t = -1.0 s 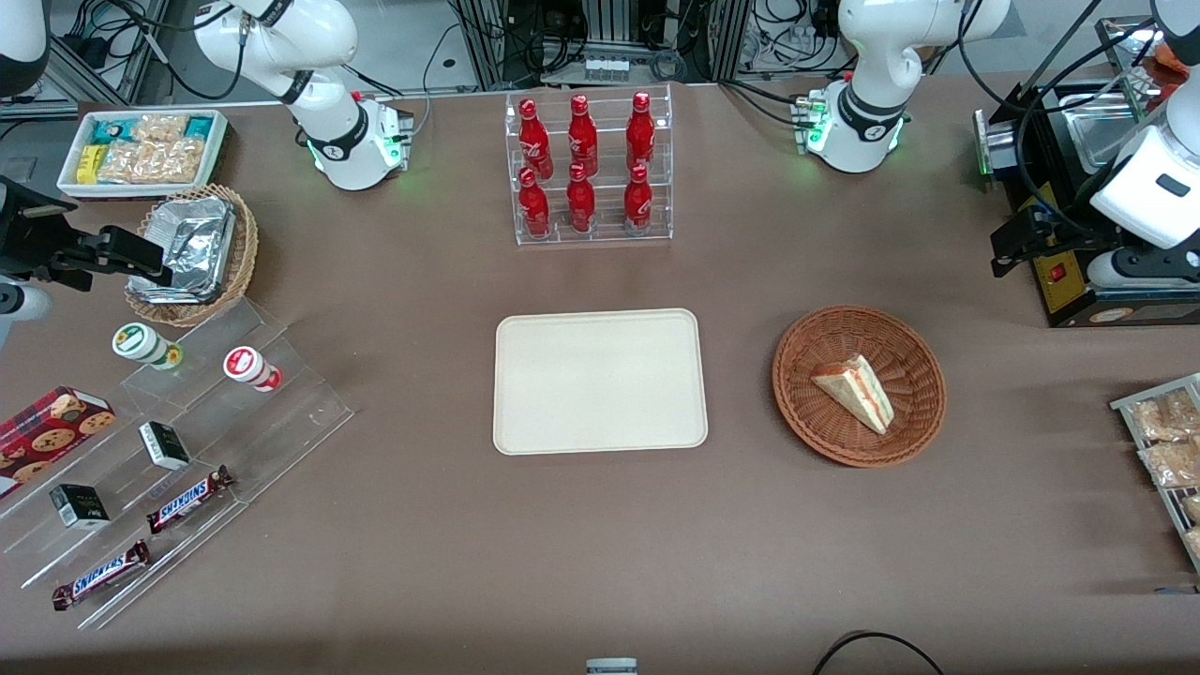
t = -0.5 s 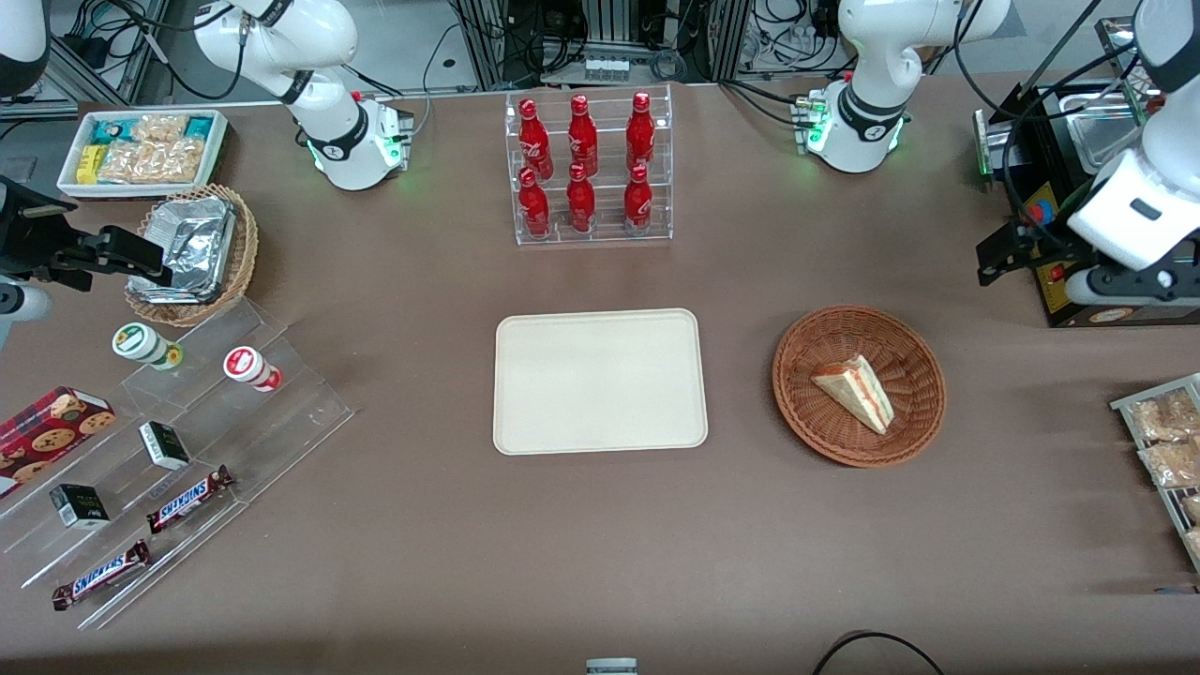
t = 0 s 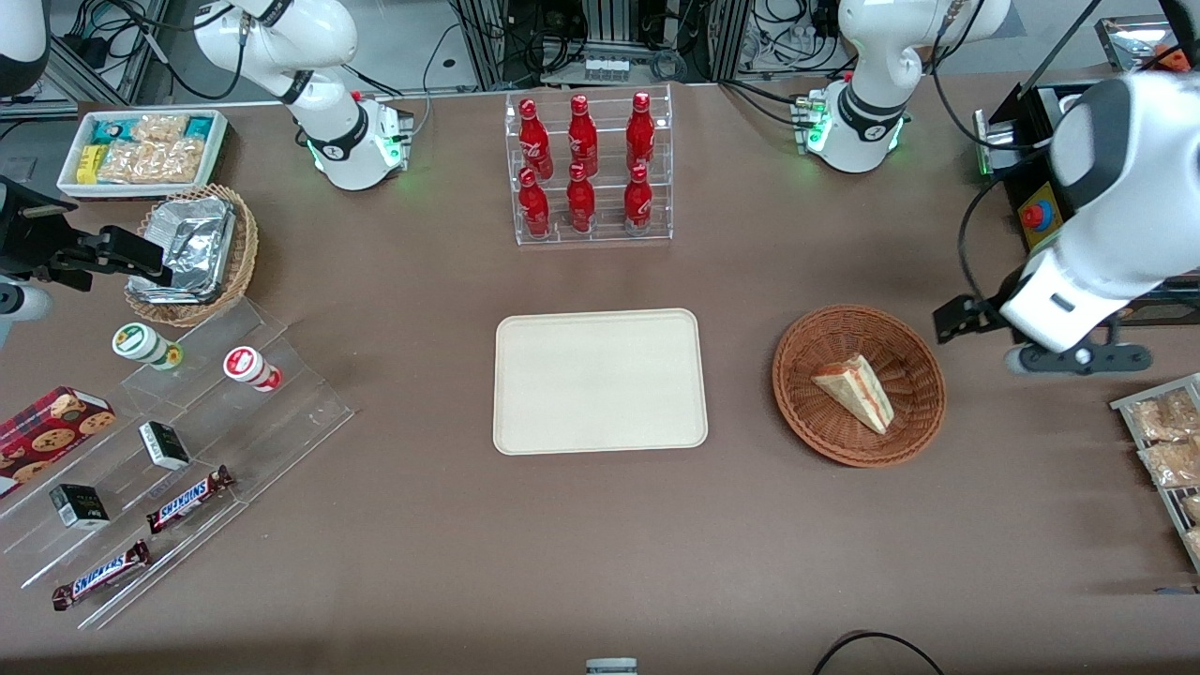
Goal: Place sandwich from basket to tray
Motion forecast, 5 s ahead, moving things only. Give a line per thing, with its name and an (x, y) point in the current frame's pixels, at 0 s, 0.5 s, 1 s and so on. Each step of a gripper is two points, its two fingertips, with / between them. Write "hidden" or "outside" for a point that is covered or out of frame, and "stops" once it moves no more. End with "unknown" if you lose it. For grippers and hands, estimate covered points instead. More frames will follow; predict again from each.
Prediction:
triangular sandwich: (855, 392) (855, 392) (855, 392) (855, 392) (856, 392) (865, 389) (831, 373) (725, 370) (656, 378) (625, 377) (614, 374)
gripper: (943, 337)/(1012, 336) (885, 361)/(939, 346) (854, 380)/(897, 354) (835, 386)/(876, 360) (836, 385)/(868, 366) (860, 373)/(872, 365) (827, 350)/(836, 346) (711, 331)/(721, 330) (635, 354)/(644, 354) (616, 354)/(625, 354) (611, 350)/(620, 350)

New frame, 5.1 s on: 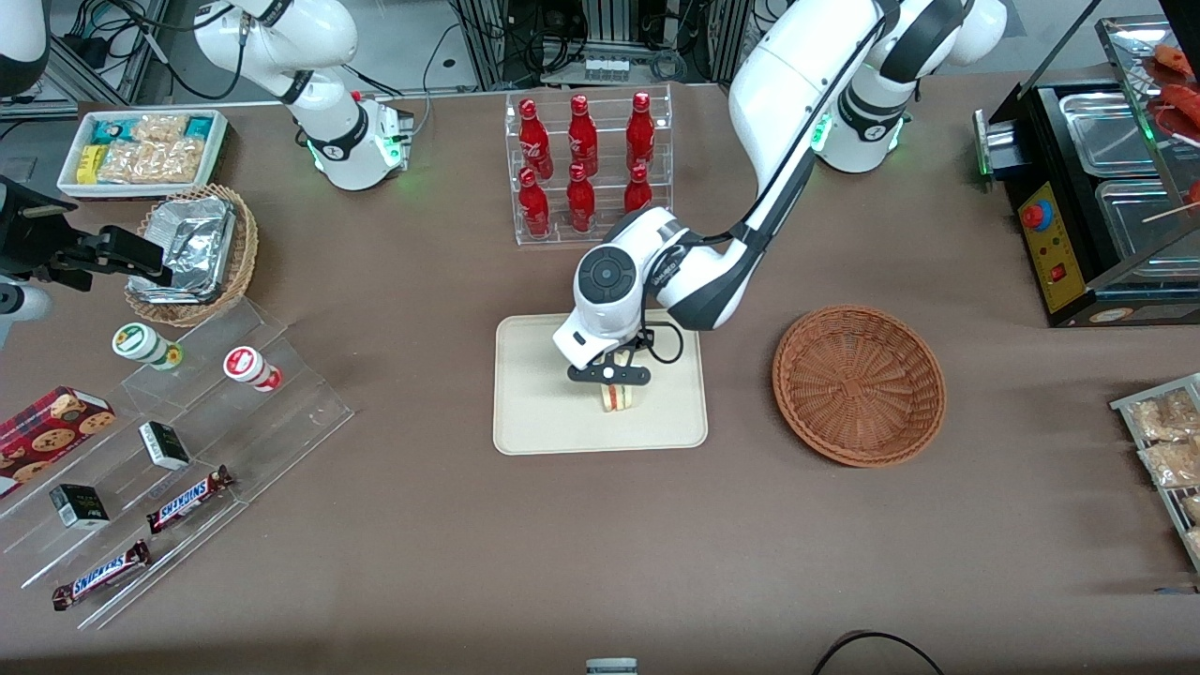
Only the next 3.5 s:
gripper: (610, 350)/(618, 350) (595, 354)/(628, 355) (617, 350)/(674, 343) (725, 349)/(787, 327) (897, 325)/(967, 306) (963, 281)/(1037, 273) (975, 268)/(1052, 266) (998, 275)/(1077, 273)

